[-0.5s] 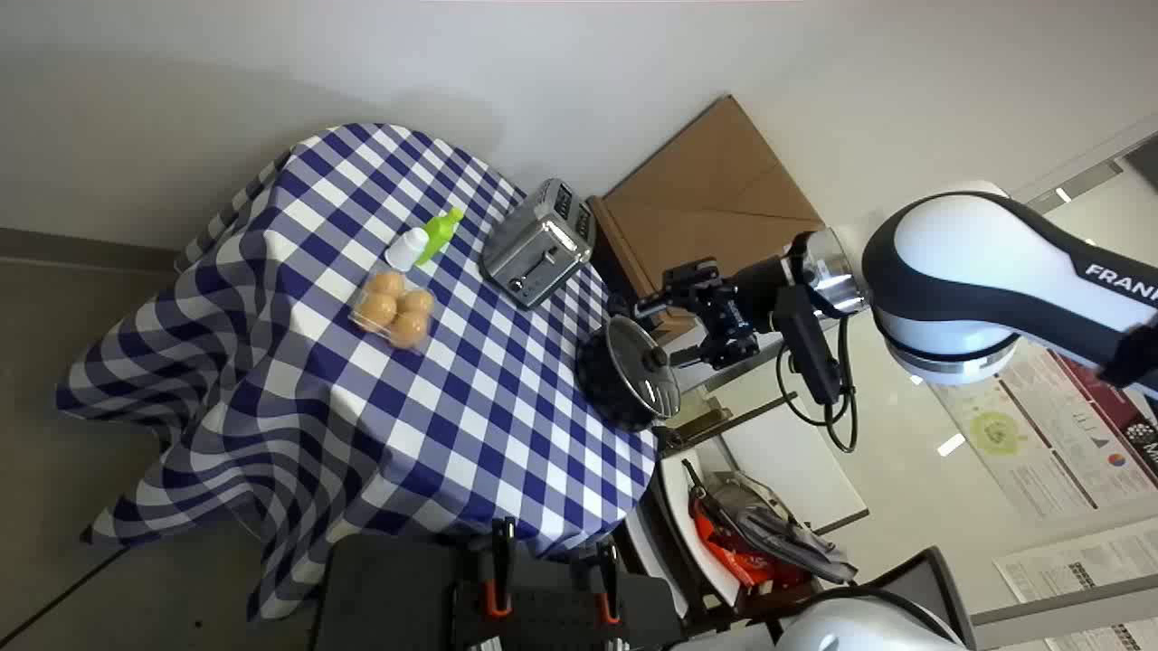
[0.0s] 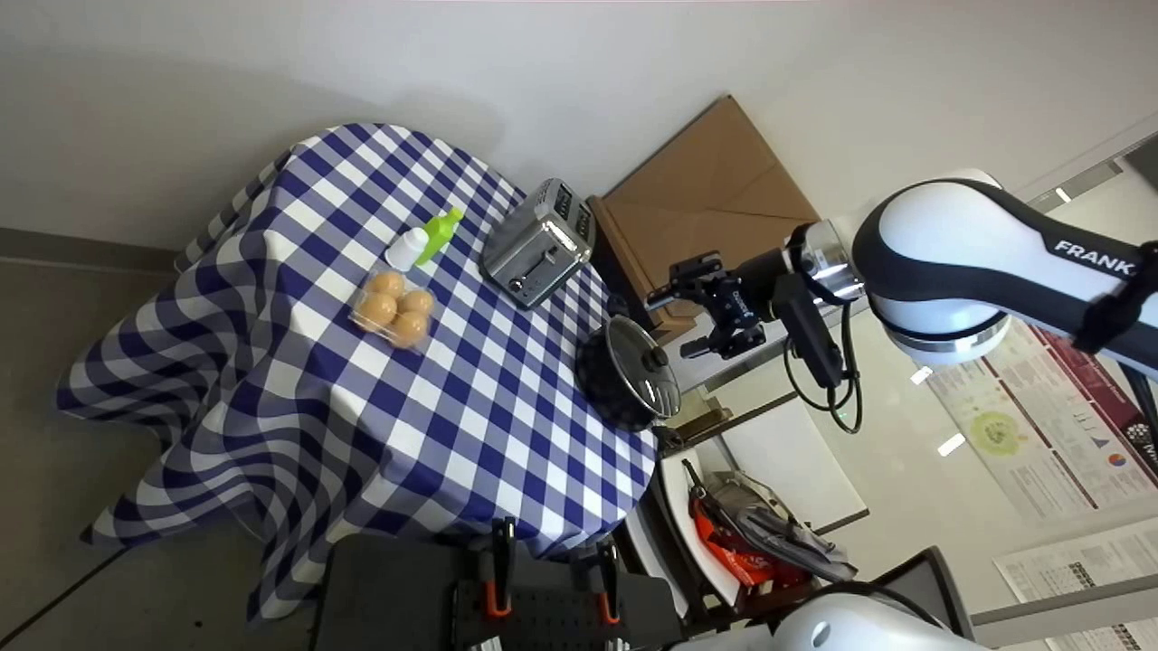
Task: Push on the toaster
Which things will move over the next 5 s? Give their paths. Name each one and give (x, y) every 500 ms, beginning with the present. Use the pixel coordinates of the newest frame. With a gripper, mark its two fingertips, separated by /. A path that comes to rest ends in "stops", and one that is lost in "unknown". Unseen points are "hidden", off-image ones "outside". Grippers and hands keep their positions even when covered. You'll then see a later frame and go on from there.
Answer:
black toaster lever: (550, 257) (550, 257) (550, 257) (550, 257) (550, 257) (548, 258) (538, 267) (527, 276) stops
gripper: (681, 350)/(647, 306) (679, 306)/(647, 273) (642, 255)/(628, 245) (599, 246)/(598, 246) (574, 242)/(574, 242) (559, 253)/(558, 252) (543, 266)/(542, 266) (533, 275)/(532, 275) (531, 274)/(531, 273) (524, 279)/(523, 279) (547, 313)/(546, 313)

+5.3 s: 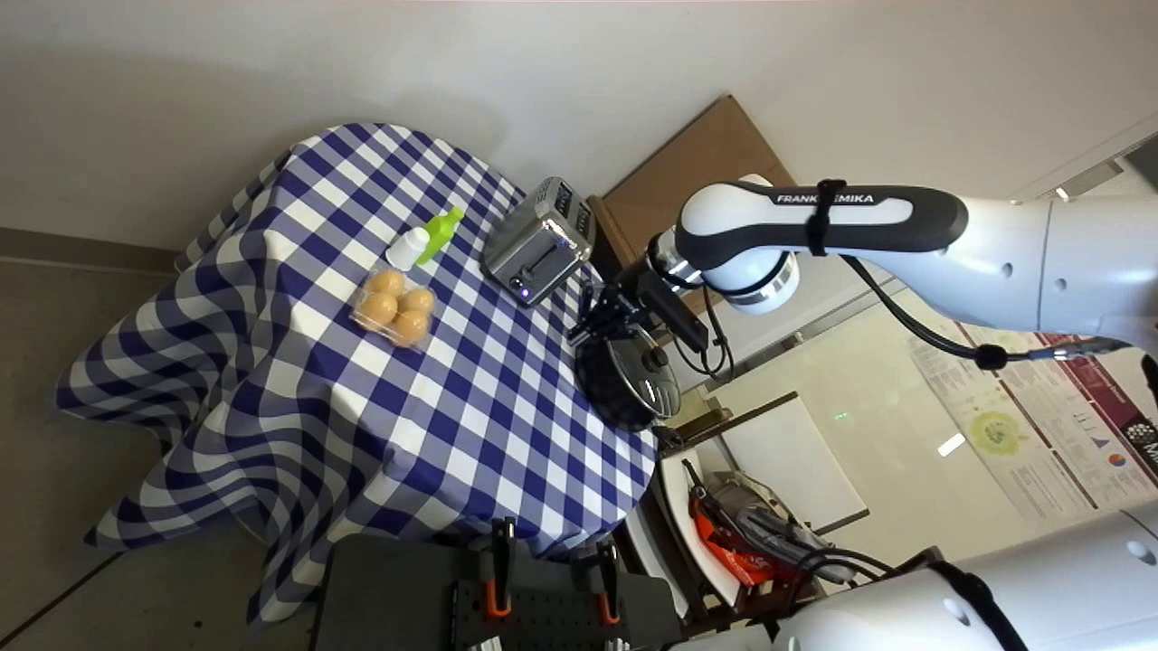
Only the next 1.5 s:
gripper: (569, 341)/(569, 341) (619, 374)/(604, 360) (665, 379)/(632, 346) (691, 387)/(655, 357)

